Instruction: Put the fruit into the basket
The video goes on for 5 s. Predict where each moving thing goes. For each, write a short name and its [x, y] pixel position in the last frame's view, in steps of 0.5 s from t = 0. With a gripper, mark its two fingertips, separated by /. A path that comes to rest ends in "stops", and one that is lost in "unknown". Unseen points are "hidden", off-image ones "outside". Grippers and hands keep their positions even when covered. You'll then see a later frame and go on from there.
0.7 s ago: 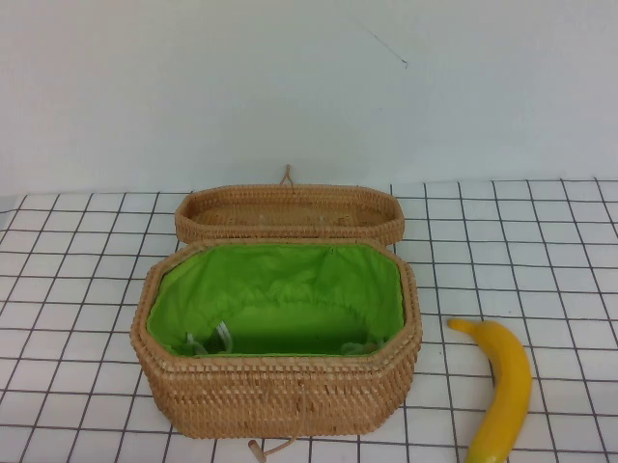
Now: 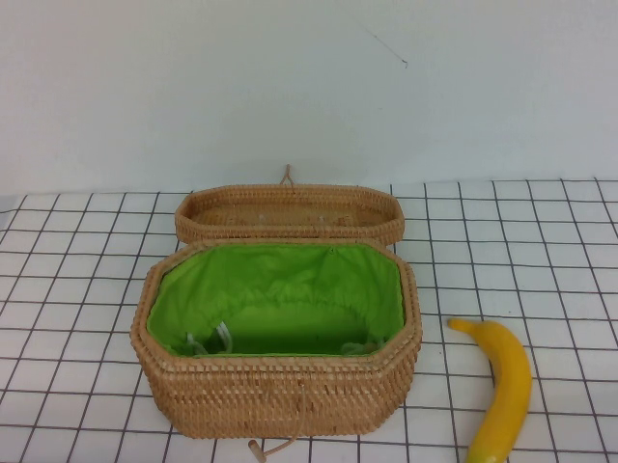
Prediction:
yellow banana: [507, 388] [507, 388] [507, 388] [507, 388] [507, 388] [507, 388] [507, 388] [509, 388] [518, 358] [480, 222] [308, 214]
robot's right gripper: outside outside outside outside outside outside [535, 348]/[541, 346] [503, 362]/[546, 361] [501, 389]/[529, 387] [472, 177]/[497, 164] [279, 233]/[283, 197]

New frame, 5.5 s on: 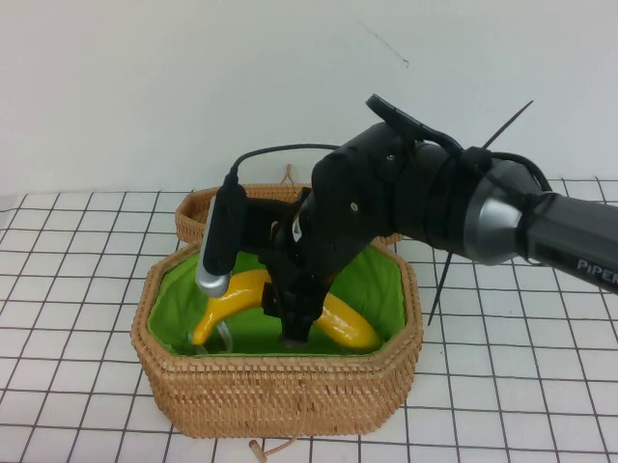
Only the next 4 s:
yellow banana: [284, 307] [273, 320] [269, 323] [266, 326] stops
robot's right gripper: [271, 314]/[277, 277] [329, 229]/[330, 228] outside outside outside outside outside stops

